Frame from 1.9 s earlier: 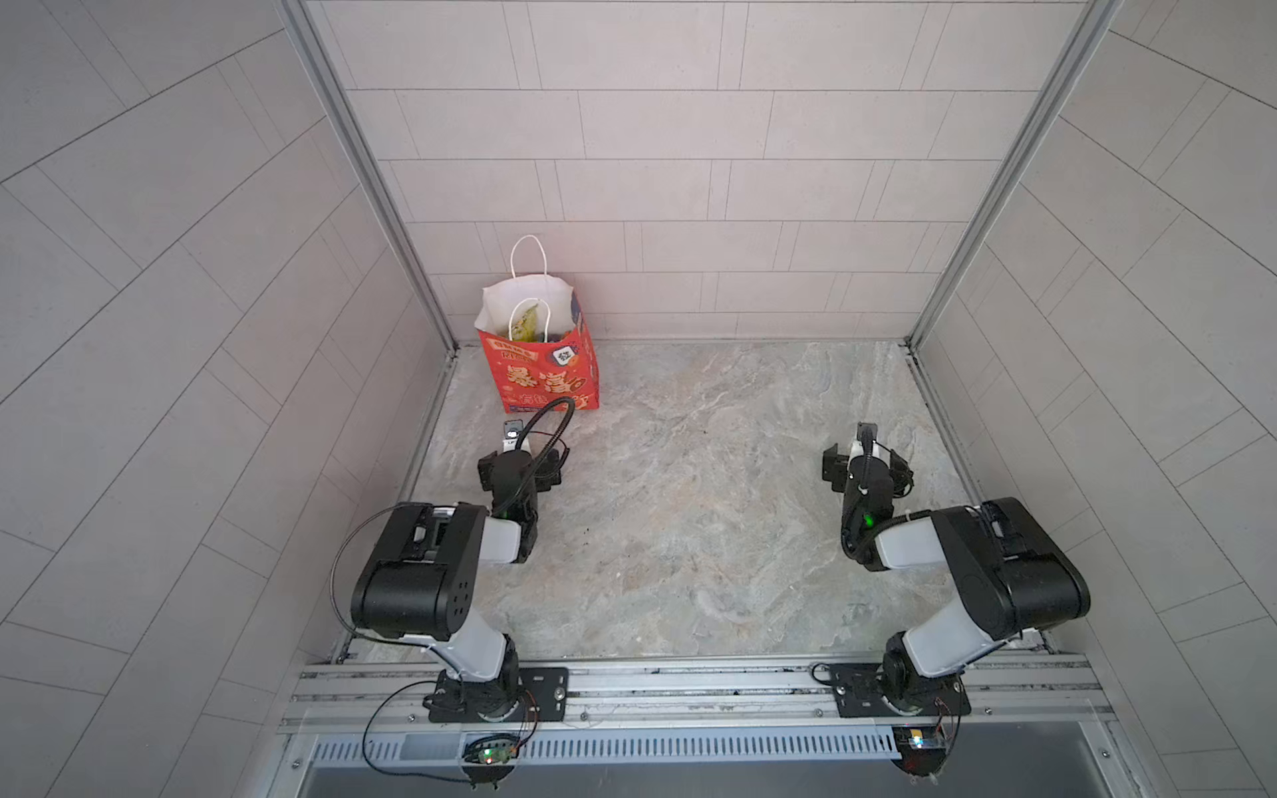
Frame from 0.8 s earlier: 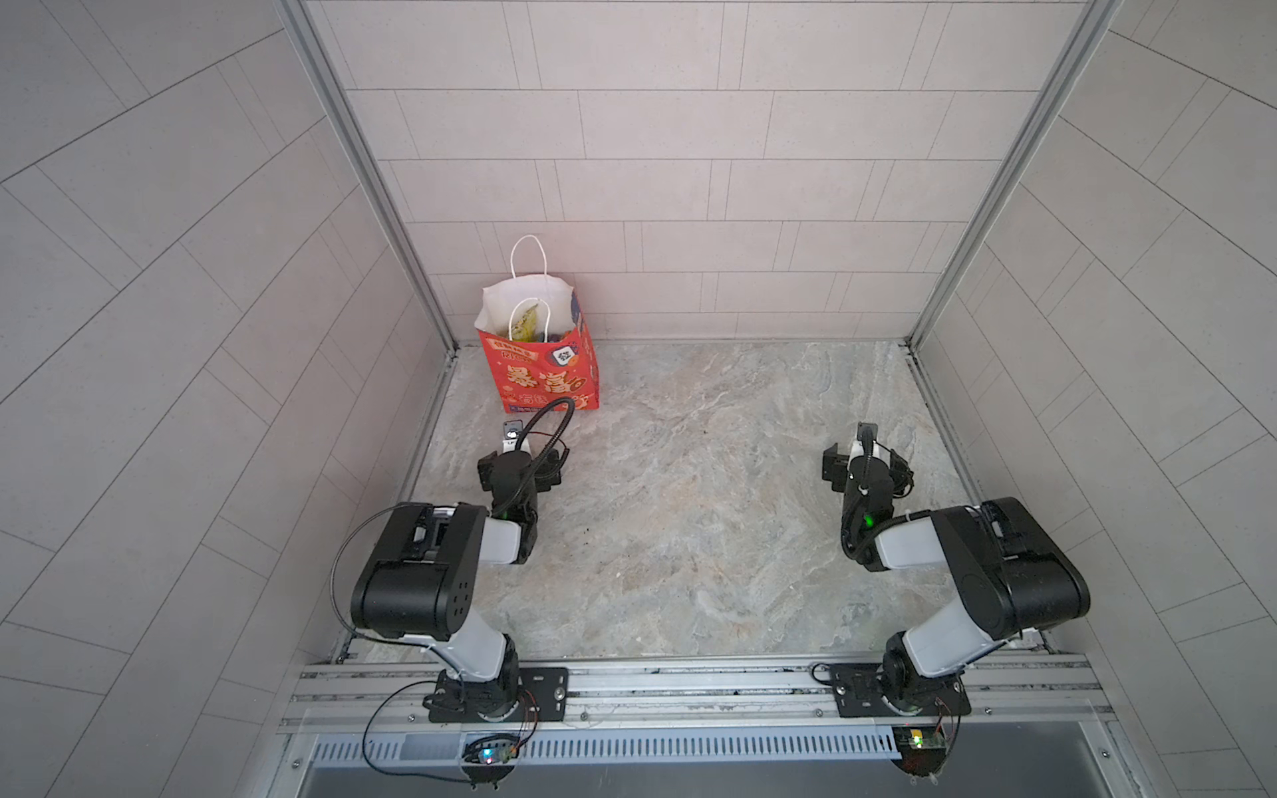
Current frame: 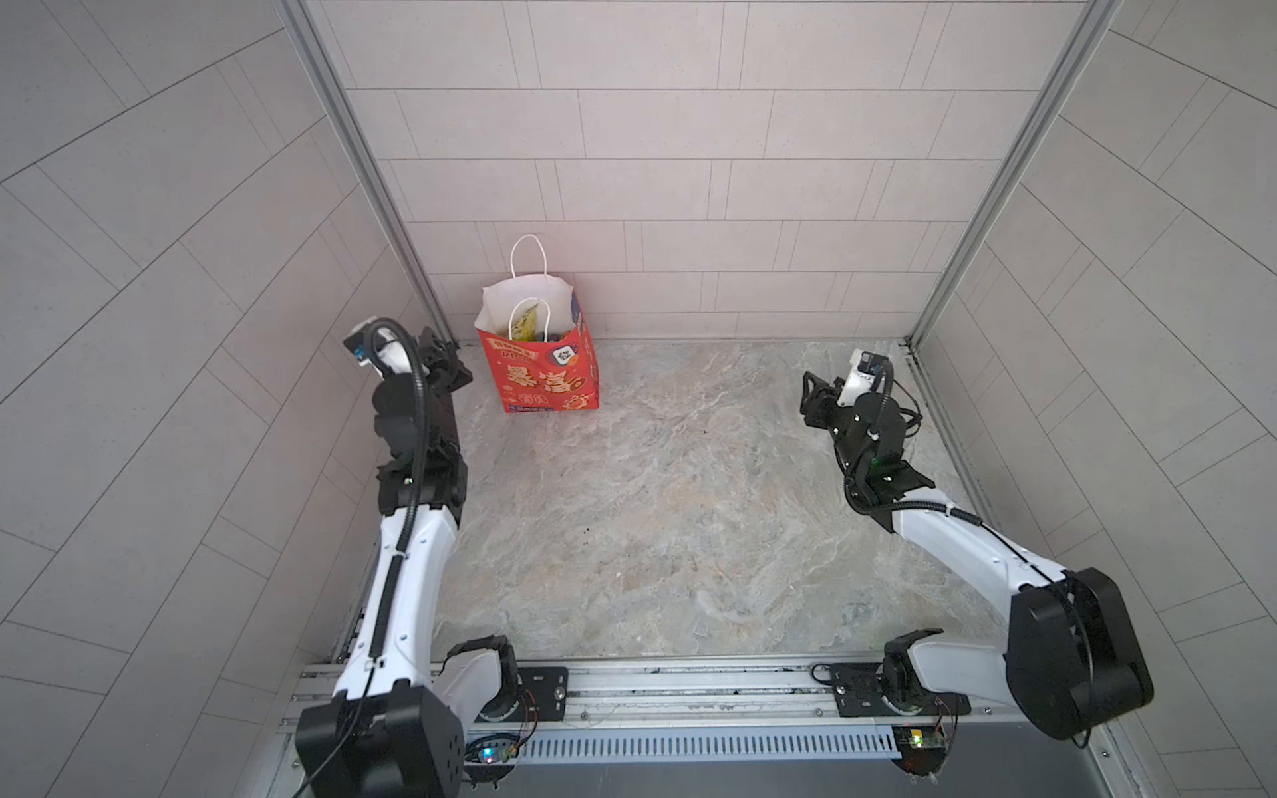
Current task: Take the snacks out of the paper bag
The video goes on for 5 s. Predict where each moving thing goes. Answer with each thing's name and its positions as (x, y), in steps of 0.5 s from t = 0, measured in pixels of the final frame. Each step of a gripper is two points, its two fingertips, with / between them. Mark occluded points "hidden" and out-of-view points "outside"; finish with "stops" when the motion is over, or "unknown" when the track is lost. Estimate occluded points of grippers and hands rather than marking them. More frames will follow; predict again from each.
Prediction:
red paper bag: (537, 349) (537, 349) (537, 349) (550, 349) (590, 351) (635, 355) (670, 359) (674, 359) stops
yellow chips packet: (527, 331) (527, 331) (527, 331) (540, 332) (581, 337) (625, 344) (656, 347) stops
purple candy packet: hidden hidden hidden hidden hidden (648, 353) (676, 357) stops
teal snack packet: hidden hidden hidden hidden hidden (666, 349) (705, 353) (710, 353) stops
left gripper: (431, 329)/(465, 367) (454, 331)/(470, 354) (474, 347)/(482, 364) (498, 359)/(503, 373) (540, 363)/(543, 377) (587, 370)/(589, 384) (620, 378)/(622, 390) (625, 383)/(626, 394) (623, 379)/(622, 390) (615, 312)/(611, 324) (635, 296)/(629, 310)
right gripper: (806, 373)/(842, 381) (745, 395)/(771, 394) (727, 406)/(752, 403) (739, 405)/(764, 403) (772, 390)/(789, 392) (782, 383)/(792, 389) (793, 374)/(801, 380) (746, 363)/(754, 367) (753, 338)/(760, 343) (759, 340)/(766, 346) (757, 366)/(765, 371)

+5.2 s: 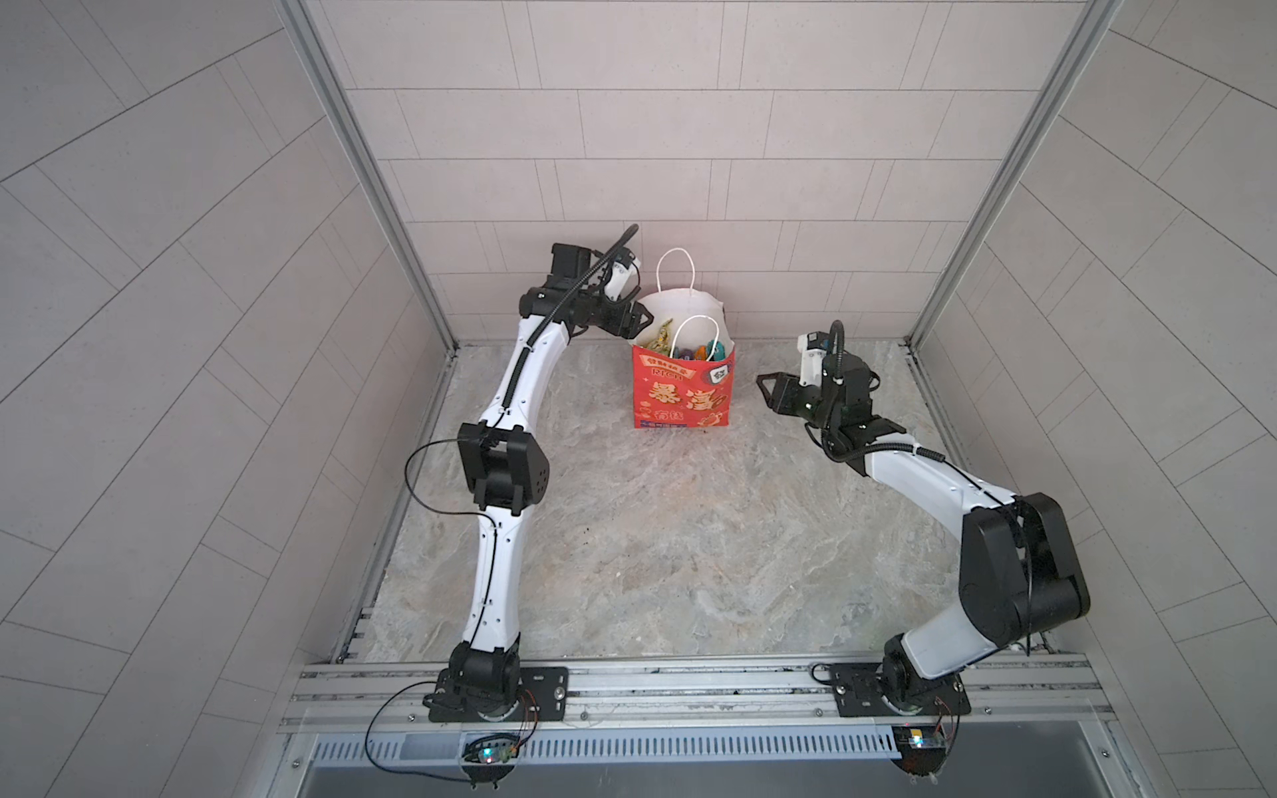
red paper bag: (680, 359) (680, 360) (680, 361) (682, 366) (682, 370) (678, 377) (665, 384) (660, 392) stops
yellow chips packet: (663, 347) (663, 349) (663, 350) (660, 358) (658, 364) (654, 371) (644, 378) (639, 386) (635, 393) stops
purple candy packet: (684, 359) (685, 361) (686, 362) (688, 370) (684, 374) (681, 381) (675, 392) (671, 402) stops
orange snack packet: (700, 357) (701, 359) (702, 360) (702, 365) (698, 369) (697, 377) (691, 389) (688, 399) (686, 406) (676, 399) (676, 399)
teal snack packet: (716, 355) (717, 356) (718, 357) (717, 361) (712, 362) (710, 368) (706, 384) (703, 394) (701, 400) stops
left gripper: (651, 313)/(645, 329) (647, 313)/(642, 328) (644, 313)/(640, 328) (644, 321)/(640, 331) (642, 331)/(636, 341) (639, 337)/(633, 347) (630, 336)/(624, 346) (623, 341)/(617, 351) (620, 348)/(614, 358) (626, 351)/(619, 363) (619, 315)/(605, 333)
right gripper: (756, 377)/(764, 381) (753, 365)/(761, 370) (750, 353)/(758, 359) (747, 344)/(755, 348) (740, 328)/(748, 335) (723, 329)/(729, 339) (717, 359)/(721, 369) (733, 359)/(738, 367) (756, 347)/(762, 353) (752, 349)/(758, 355) (734, 355)/(744, 357)

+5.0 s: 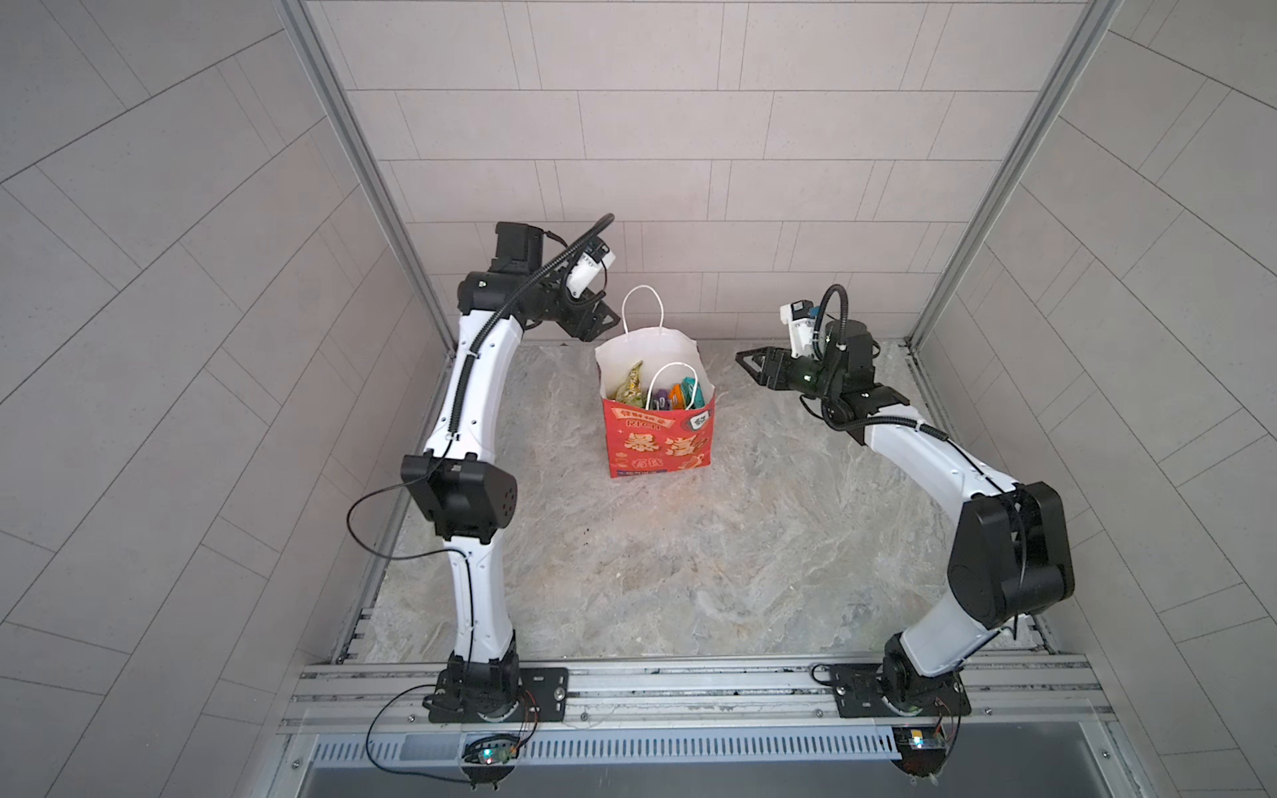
left gripper: (619, 315)/(605, 333) (626, 349)/(607, 361) (626, 347)/(613, 355) (631, 341)/(620, 349) (637, 340)/(627, 349) (629, 352)/(619, 362) (628, 359)/(619, 371) (632, 361)/(624, 371) (637, 372)/(629, 382) (642, 382)/(633, 392) (646, 387)/(638, 397)
right gripper: (734, 355)/(744, 357) (742, 357)/(752, 357) (748, 369)/(758, 371) (754, 441)/(762, 445) (705, 472)/(713, 476) (690, 456)/(698, 458) (694, 432)/(701, 429) (707, 413)/(714, 406) (699, 414)/(709, 409) (687, 418)/(699, 414) (660, 435)/(674, 427)

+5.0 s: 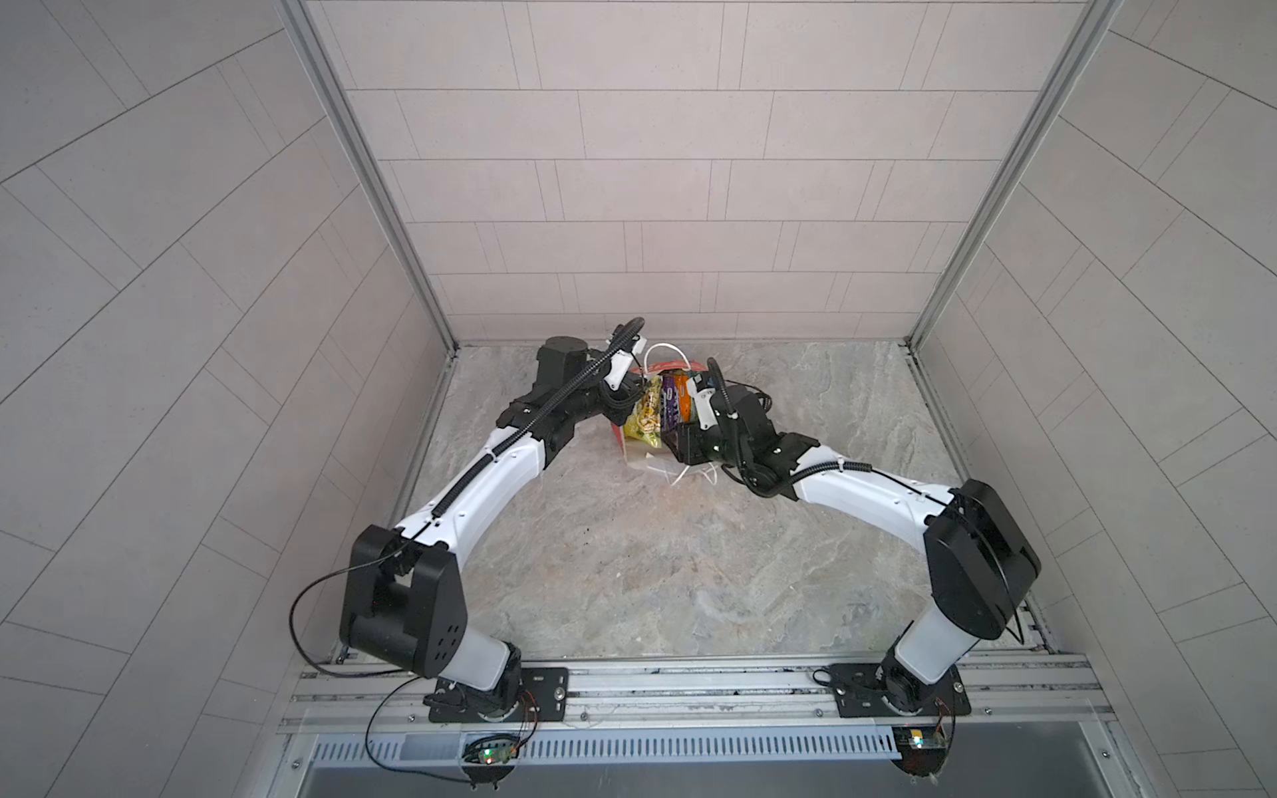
yellow chips packet: (642, 411) (642, 413) (642, 413) (644, 411) (656, 403) (710, 402) (787, 406) (863, 411) (886, 417) (874, 423) (872, 429)
right gripper: (660, 435)/(674, 427) (646, 421)/(663, 415) (646, 418)/(658, 413) (647, 419)/(654, 414) (665, 412)/(670, 409) (716, 410)/(722, 408) (785, 412)/(791, 409) (854, 414)/(860, 410) (879, 420)/(886, 416) (874, 429)/(882, 425) (856, 405)/(870, 393)

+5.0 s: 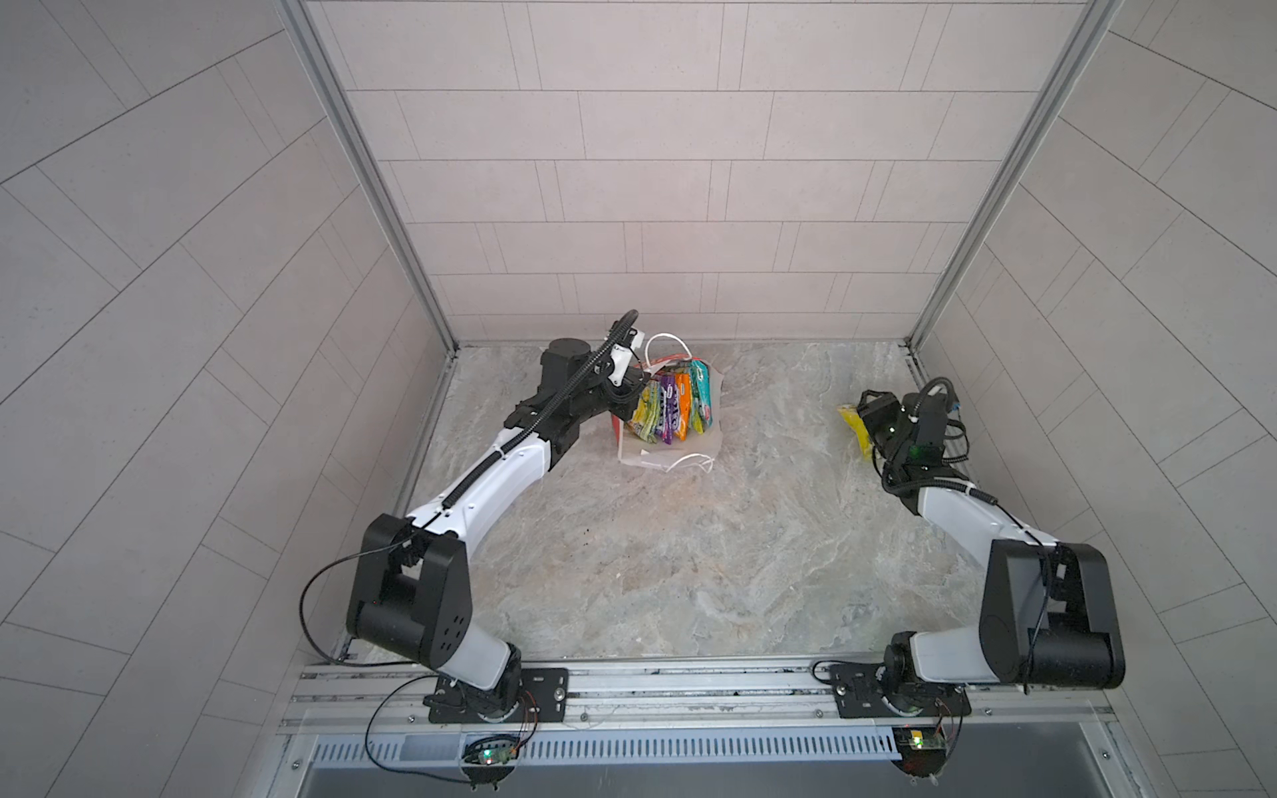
right gripper: (856, 405)/(870, 393) (838, 409)/(854, 393) (858, 406)/(880, 391) (859, 411)/(880, 397) (863, 407)/(885, 393) (834, 381)/(856, 373) (750, 378)/(767, 377) (698, 408)/(714, 404) (689, 409)/(704, 404) (708, 394)/(720, 392) (709, 398)/(723, 395)

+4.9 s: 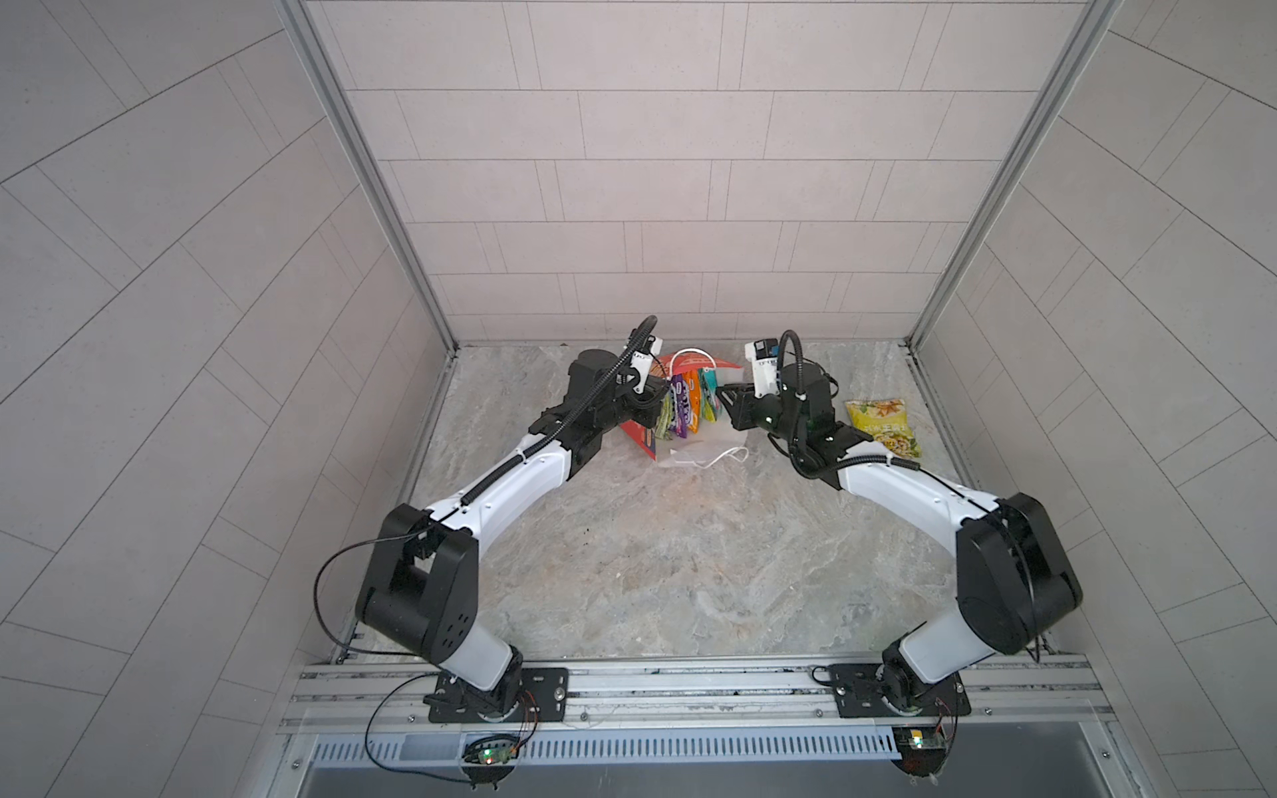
green and yellow candy packet: (664, 413) (664, 413) (664, 414) (664, 415) (664, 415) (666, 414) (672, 413) (686, 409) (694, 405) (724, 396) (788, 381)
right gripper: (714, 391)/(728, 389) (687, 424)/(701, 418) (672, 427)/(686, 421) (664, 419)/(678, 413) (660, 417)/(670, 412) (663, 415)/(669, 411) (672, 409)/(678, 407) (694, 403)/(698, 401) (700, 401)/(706, 399) (740, 388)/(746, 386) (804, 375)/(810, 371)

